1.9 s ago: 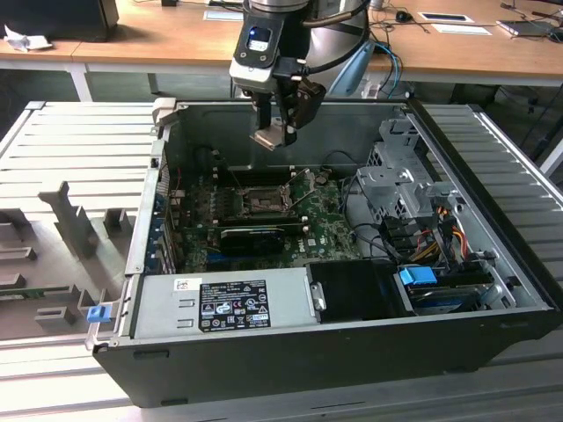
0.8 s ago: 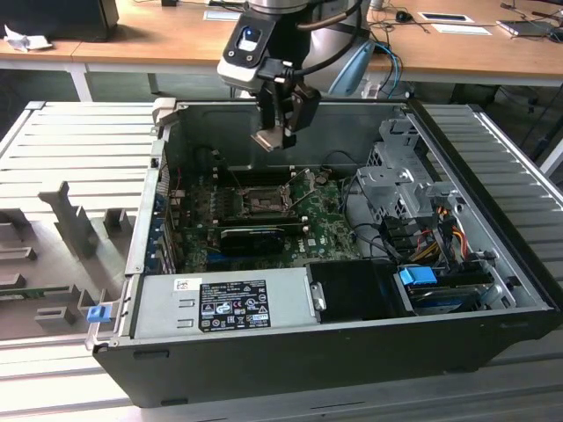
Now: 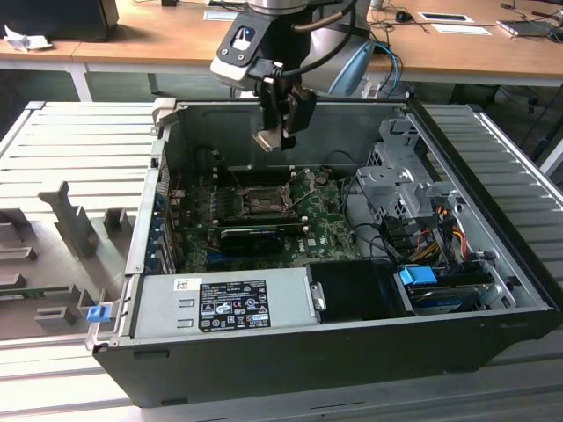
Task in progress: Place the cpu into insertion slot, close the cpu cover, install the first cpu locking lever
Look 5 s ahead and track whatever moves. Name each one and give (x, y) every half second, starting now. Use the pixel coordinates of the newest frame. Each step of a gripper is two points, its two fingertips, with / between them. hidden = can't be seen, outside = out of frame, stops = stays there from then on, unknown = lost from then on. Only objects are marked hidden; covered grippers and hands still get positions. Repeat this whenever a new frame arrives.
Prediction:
square silver CPU chip: (274, 139) (274, 139) (274, 140) (274, 140) (274, 141) (274, 142) (274, 143) (274, 145) (274, 147) stops
gripper: (289, 158)/(273, 140) (289, 158)/(274, 140) (288, 159)/(275, 141) (288, 160)/(276, 141) (288, 160)/(277, 142) (287, 161)/(277, 142) (287, 163)/(279, 143) (286, 167)/(279, 148) (286, 172)/(279, 152) stops

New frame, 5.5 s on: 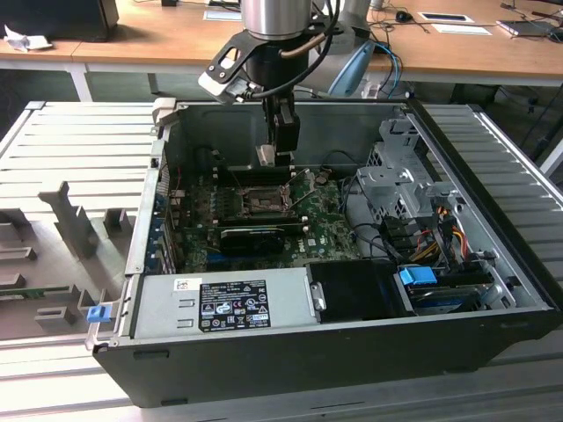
square silver CPU chip: (274, 154) (274, 155) (274, 157) (273, 159) (273, 162) (273, 164) (272, 165) (272, 166) stops
gripper: (286, 175)/(279, 156) (286, 176)/(279, 156) (286, 177)/(279, 158) (285, 180)/(278, 161) (284, 184)/(279, 164) (284, 185)/(279, 165) (284, 186)/(279, 166) stops

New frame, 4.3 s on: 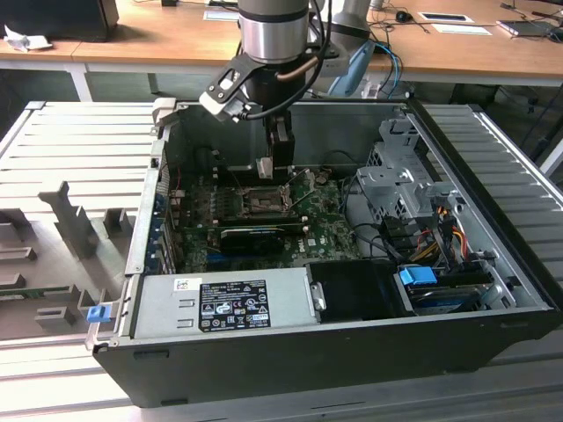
square silver CPU chip: (272, 167) (272, 169) (271, 171) (271, 174) (271, 175) (271, 176) (271, 178) (270, 180) (270, 182) (270, 183) (269, 187)
gripper: (284, 188)/(279, 168) (284, 189)/(279, 169) (284, 192)/(279, 172) (283, 195)/(278, 175) (283, 197)/(278, 177) (283, 198)/(279, 178) (283, 199)/(279, 179) (282, 203)/(279, 183) (282, 204)/(279, 184) (281, 206)/(279, 186) (280, 208)/(277, 189)

